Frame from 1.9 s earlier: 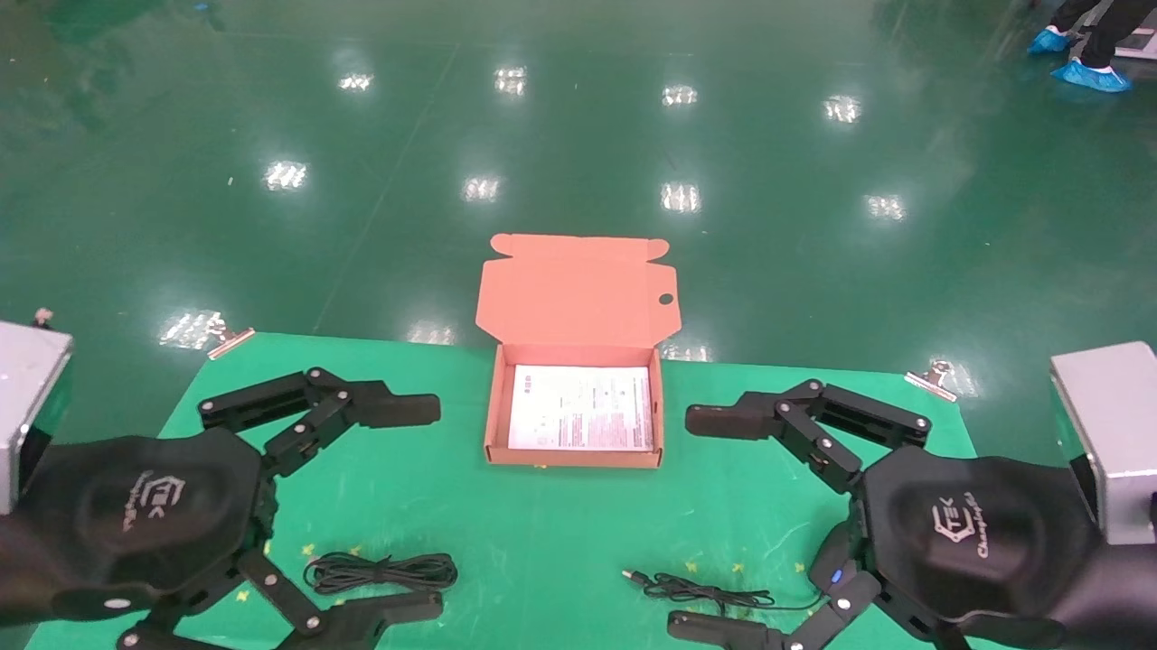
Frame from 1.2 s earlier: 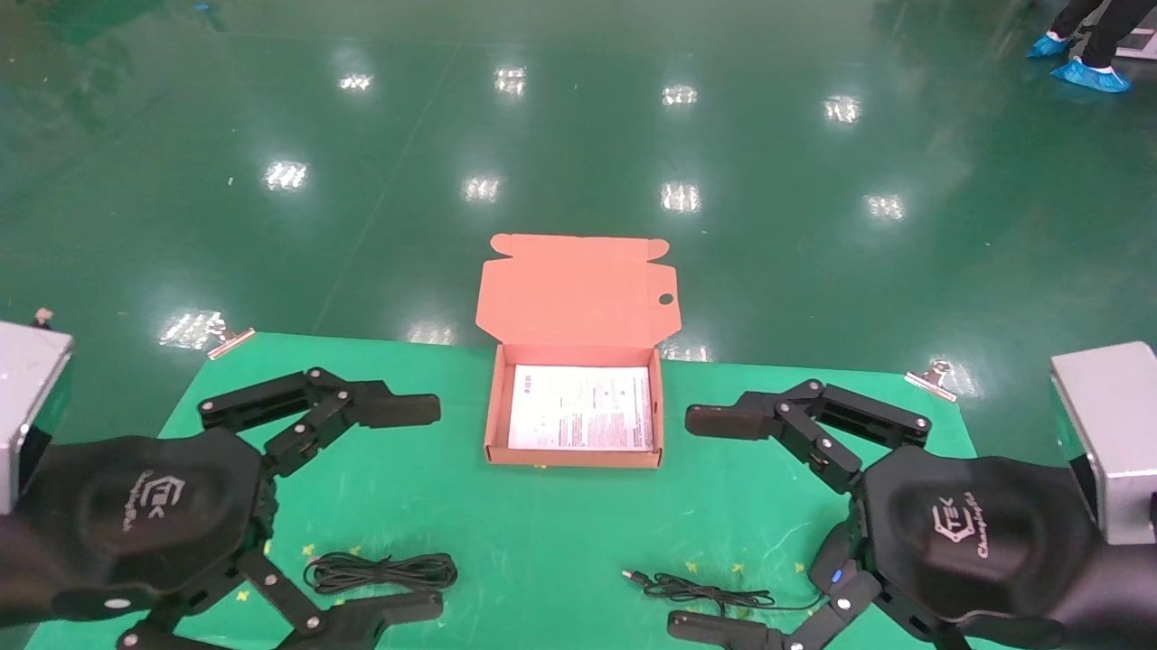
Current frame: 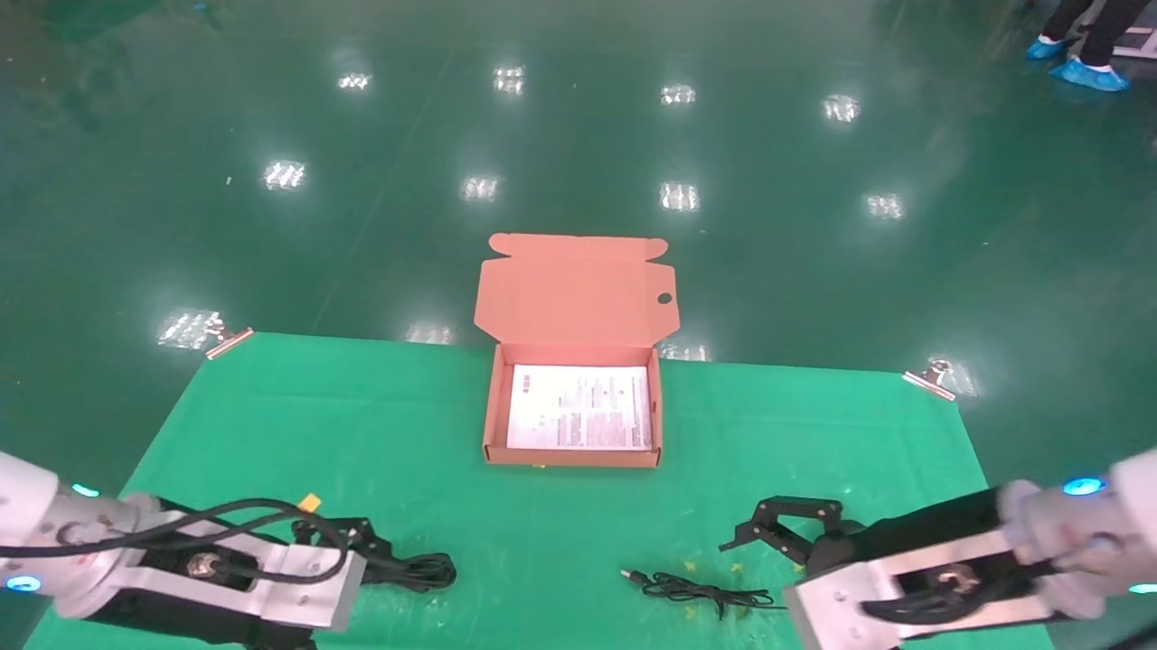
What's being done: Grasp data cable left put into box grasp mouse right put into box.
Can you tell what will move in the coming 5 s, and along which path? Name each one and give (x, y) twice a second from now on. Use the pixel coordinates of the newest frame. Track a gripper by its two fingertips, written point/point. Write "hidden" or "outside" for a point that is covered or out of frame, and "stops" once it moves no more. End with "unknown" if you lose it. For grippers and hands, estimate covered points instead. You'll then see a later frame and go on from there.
coiled black data cable: (380, 572) (380, 572) (380, 572) (380, 572) (380, 572) (380, 572) (382, 568) (390, 529) (401, 442) (412, 355) (414, 308)
black wired mouse: (770, 574) (770, 574) (770, 574) (770, 574) (770, 574) (770, 574) (770, 573) (746, 527) (686, 413) (627, 299) (600, 274)
robot's left gripper: outside/(398, 585) (356, 648)/(375, 564) (381, 626)/(388, 551) (383, 621)/(388, 550) (373, 609)/(375, 541) (373, 604)/(374, 540) (377, 594)/(378, 552) (379, 583)/(380, 565) (377, 550)/(377, 541) (398, 392)/(398, 383) (431, 279)/(430, 270)
robot's right gripper: outside/(735, 567) (773, 644)/(740, 560) (731, 631)/(710, 552) (719, 623)/(703, 548) (742, 631)/(723, 558) (747, 632)/(729, 564) (738, 619)/(727, 575) (733, 606)/(728, 588) (734, 539)/(733, 533) (670, 315)/(670, 311) (588, 203)/(589, 198)

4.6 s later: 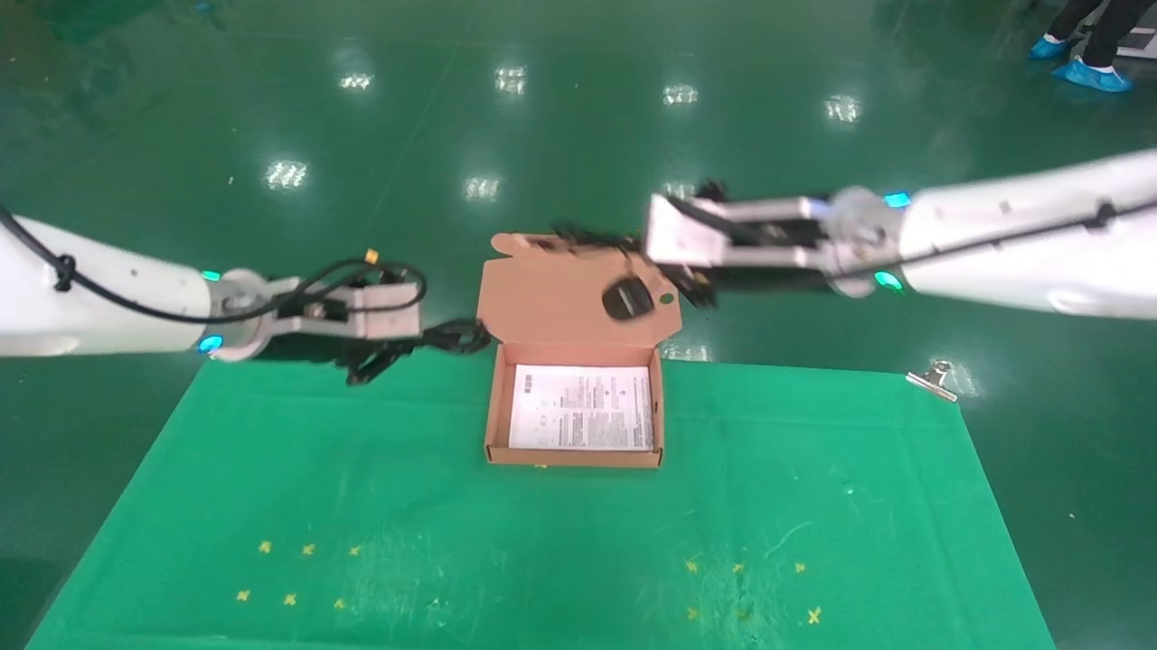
coiled black data cable: (414, 338) (414, 301) (414, 264) (383, 275) (351, 286) (333, 292) (333, 292) (399, 344) (511, 373) (545, 380) (558, 384)
black wired mouse: (615, 276) (597, 274) (578, 271) (554, 314) (530, 357) (524, 389) (547, 405) (572, 412) stops
robot's left gripper: (408, 359)/(407, 350) (431, 272)/(430, 263) (396, 285)/(395, 275) (329, 307)/(328, 298) (320, 309)/(318, 301) (319, 310)/(318, 301) (321, 311)/(320, 303) (389, 353)/(389, 344) (499, 383)/(499, 375) (552, 403)/(553, 395) (561, 411)/(562, 402)
robot's right gripper: (646, 277)/(646, 272) (583, 200)/(583, 195) (567, 226)/(567, 221) (542, 303)/(542, 298) (521, 343)/(521, 339) (548, 369)/(550, 365) (578, 392)/(579, 388) (604, 388)/(609, 376) (713, 367)/(727, 333) (761, 382)/(785, 324) (770, 394)/(795, 328)

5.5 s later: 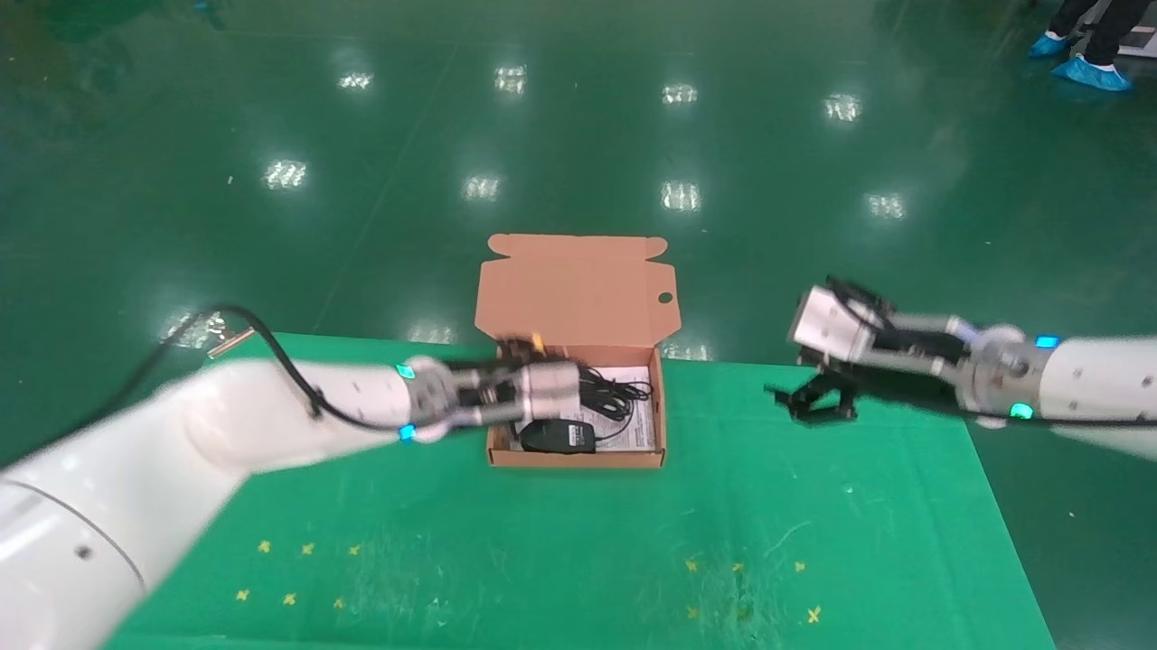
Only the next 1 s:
robot's left gripper: (555, 390)/(555, 368) (537, 299)/(525, 251) (543, 339)/(517, 276)
robot's right gripper: (771, 374)/(798, 306) (789, 313)/(814, 237) (749, 374)/(775, 299)

